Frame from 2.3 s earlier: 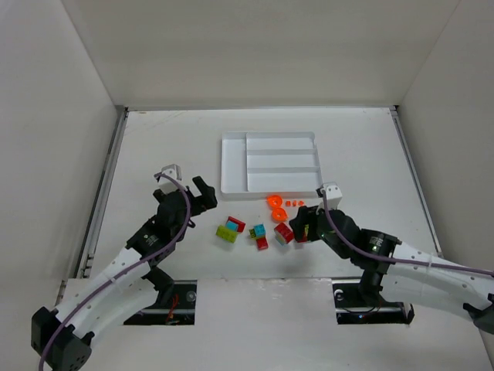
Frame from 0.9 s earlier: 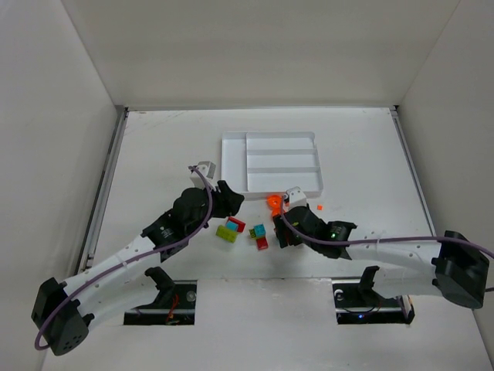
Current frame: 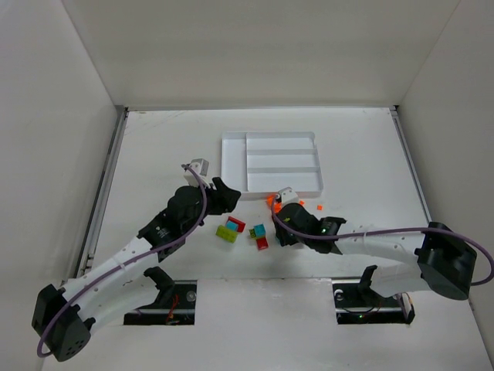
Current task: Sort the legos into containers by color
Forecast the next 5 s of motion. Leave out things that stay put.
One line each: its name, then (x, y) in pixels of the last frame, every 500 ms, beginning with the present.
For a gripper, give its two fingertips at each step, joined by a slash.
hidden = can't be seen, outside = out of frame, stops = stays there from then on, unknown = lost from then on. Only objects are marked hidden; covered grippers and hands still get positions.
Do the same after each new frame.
red rounded lego brick: hidden (286, 191) (279, 185) (270, 178) (263, 172) (264, 176) (277, 174) (279, 179) (282, 185) (276, 183) (270, 177)
small lime green lego brick: hidden (279, 197) (270, 189) (260, 180) (253, 173) (254, 178) (268, 175) (271, 181) (274, 188) (267, 185) (260, 177)
teal square lego brick: (279, 240) (275, 204) (265, 191) (255, 181) (246, 174) (245, 178) (231, 170) (235, 164) (238, 159) stops
robot's left gripper: (226, 192)/(239, 192) (229, 189)/(242, 188) (239, 181)/(249, 178) (244, 177)/(251, 173) (243, 172)/(246, 169) (241, 175)/(244, 173) (227, 169)/(230, 166) (235, 153)/(242, 150) (229, 151)/(242, 146) (241, 169)/(250, 163) (249, 181)/(254, 174)
robot's right gripper: (278, 234)/(286, 230) (280, 204)/(288, 202) (265, 172)/(269, 173) (259, 167)/(259, 170) (255, 168)/(254, 172) (256, 172)/(255, 175) (269, 170)/(269, 173) (270, 184)/(274, 185) (273, 185)/(279, 186) (269, 183)/(273, 185) (261, 172)/(263, 176)

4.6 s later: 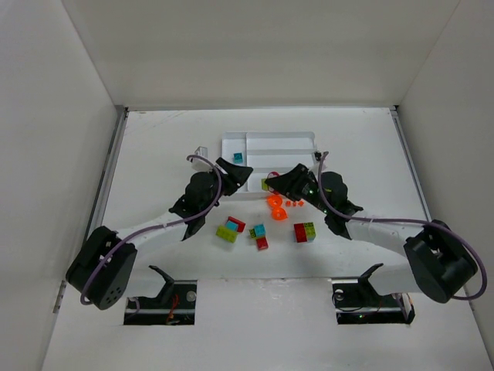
red rounded lego brick: (274, 182) (269, 175) (267, 173) (263, 175) (262, 176) (262, 177) (281, 169) (278, 171) (270, 161) (261, 150) (253, 141)
small lime green lego brick: (266, 184) (259, 175) (258, 173) (254, 173) (253, 173) (252, 173) (243, 175) (242, 178) (243, 179) stops
robot's left gripper: (243, 174)/(251, 168) (249, 180)/(254, 174) (251, 179)/(254, 173) (252, 178)/(254, 174) (251, 177)/(253, 174) (251, 178)/(253, 175) (242, 179)/(244, 176) (240, 183)/(244, 179) (239, 177)/(244, 174) (242, 184)/(247, 181) (242, 185)/(248, 182)
robot's right gripper: (266, 181)/(270, 183) (261, 171)/(262, 176) (259, 168)/(259, 173) (255, 171)/(254, 176) (255, 172)/(254, 180) (262, 175)/(262, 179) (282, 168)/(282, 171) (277, 170)/(283, 172) (262, 149)/(269, 150) (260, 137)/(268, 137) (259, 140)/(273, 141)

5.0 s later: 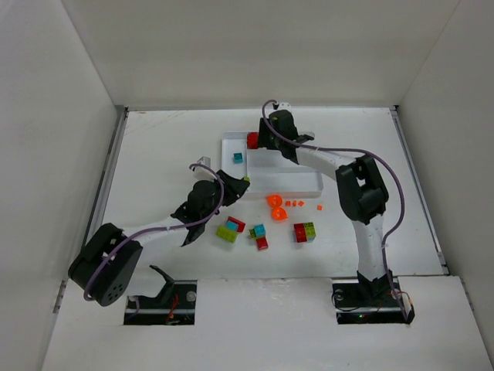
small lime green lego brick: (245, 180) hidden hidden (259, 158) stops
red rectangular lego brick: (262, 242) (262, 242) (262, 242) (262, 242) (262, 242) (263, 235) (265, 218) (268, 201) (267, 189) (265, 185) (259, 184)
lime green studded lego brick: (255, 233) (255, 233) (255, 233) (255, 233) (255, 233) (258, 227) (264, 210) (270, 193) (271, 180) (270, 177) (278, 174)
teal square lego brick: (259, 230) (259, 230) (259, 230) (259, 230) (259, 230) hidden hidden hidden (278, 179) (278, 176) (285, 173)
robot's left gripper: (242, 185)/(248, 182) (256, 158)/(263, 155) (256, 162)/(264, 162) (250, 161)/(259, 161) (233, 181)/(238, 180) (229, 193)/(235, 193) (231, 198)/(240, 197) (242, 194)/(253, 191) (259, 192)/(268, 190) (264, 189)/(269, 188) (257, 188)/(262, 187)
robot's right gripper: (259, 140)/(273, 141) (296, 160)/(302, 162) (288, 184)/(302, 186) (279, 200)/(285, 200) (257, 234)/(271, 229) (253, 232)/(266, 228) (258, 226)/(267, 223) (277, 192)/(283, 193) (276, 178)/(278, 181) (275, 175)/(276, 179) (283, 173)/(284, 176)

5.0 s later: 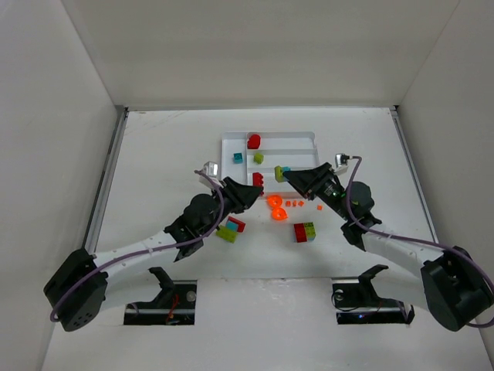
red rectangular lego brick: (259, 184) (265, 147) (270, 139) (265, 138) (267, 141) (270, 141) stops
lime green studded lego brick: (279, 174) (292, 179) (299, 191) (300, 191) (295, 192) (288, 192) (282, 193) (282, 193) (284, 192) (282, 199) (284, 213)
teal square lego brick: (286, 173) (298, 178) (306, 190) (306, 190) (301, 190) (294, 190) (287, 190) (288, 190) (290, 189) (290, 185) (283, 180)
orange round lego piece: (274, 201) (274, 201) (274, 201) (274, 201) (274, 201) (274, 201) (274, 201) (274, 201) (274, 201) (274, 201) (267, 210)
orange round lego piece: (279, 214) (279, 214) (279, 214) (279, 214) (279, 214) (279, 214) (279, 214) (279, 214) (279, 214) (279, 214) (277, 250)
robot's left gripper: (256, 188)/(261, 187) (263, 152)/(269, 149) (269, 143)/(274, 140) (264, 141)/(270, 138) (261, 146)/(270, 142) (275, 175)/(286, 173) (268, 188)/(279, 186) (276, 190)/(282, 189) (280, 187)/(283, 186) (274, 189)/(275, 189) (268, 189)/(270, 188)
robot's right gripper: (284, 172)/(285, 176) (295, 178)/(298, 181) (302, 190)/(307, 193) (303, 191)/(307, 193) (302, 192)/(307, 194) (290, 193)/(295, 196) (283, 191)/(289, 193) (283, 191)/(288, 193) (286, 189)/(291, 191) (287, 185)/(291, 188) (284, 183)/(288, 185)

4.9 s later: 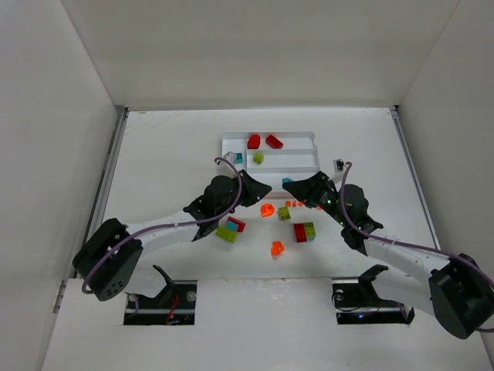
teal square lego brick: (287, 183) (264, 165) (233, 172) (234, 178) (234, 179) (234, 179) hidden hidden (234, 179) stops
orange round lego piece: (277, 248) (279, 260) (279, 260) (279, 260) (279, 260) (279, 260) (279, 260) (279, 243) (286, 198) (288, 181) (288, 180)
robot's left gripper: (269, 188)/(271, 187) (239, 190)/(245, 188) (215, 194)/(223, 191) (245, 205)/(259, 206) (271, 209)/(286, 213) (255, 203)/(270, 205) (245, 202)/(260, 203) (246, 201)/(261, 202) (250, 208)/(264, 210) (259, 208)/(273, 210) (263, 206)/(273, 208)
robot's right gripper: (284, 183)/(288, 186) (260, 166)/(267, 168) (230, 167)/(241, 169) (263, 166)/(267, 167) (304, 181)/(310, 183) (282, 233)/(295, 232) (279, 257)/(291, 256) (281, 242)/(282, 242) (296, 179)/(297, 180) (290, 170)/(301, 174) (289, 187)/(300, 191)

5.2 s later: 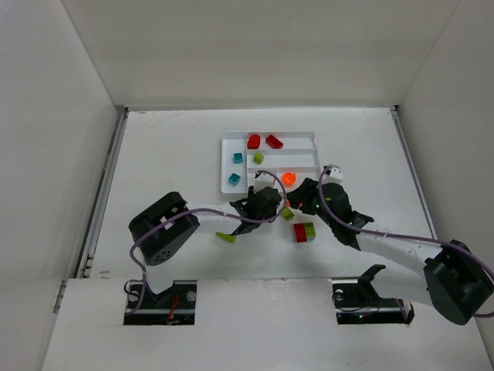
robot's left gripper: (262, 205)/(273, 207) (263, 202)/(276, 204) (266, 201)/(275, 202) (270, 191)/(279, 192) (261, 171)/(270, 172) (250, 177)/(264, 178) (229, 177)/(243, 177) (226, 179)/(239, 178) (222, 178)/(236, 176) stops
robot's right gripper: (287, 194)/(299, 197) (290, 202)/(302, 205) (290, 202)/(302, 205) (290, 200)/(303, 203) (290, 203)/(303, 205) (281, 208)/(296, 208) (282, 214)/(290, 212) (278, 213)/(289, 210) (274, 212)/(287, 209) (273, 207)/(280, 205) (276, 198)/(284, 197)

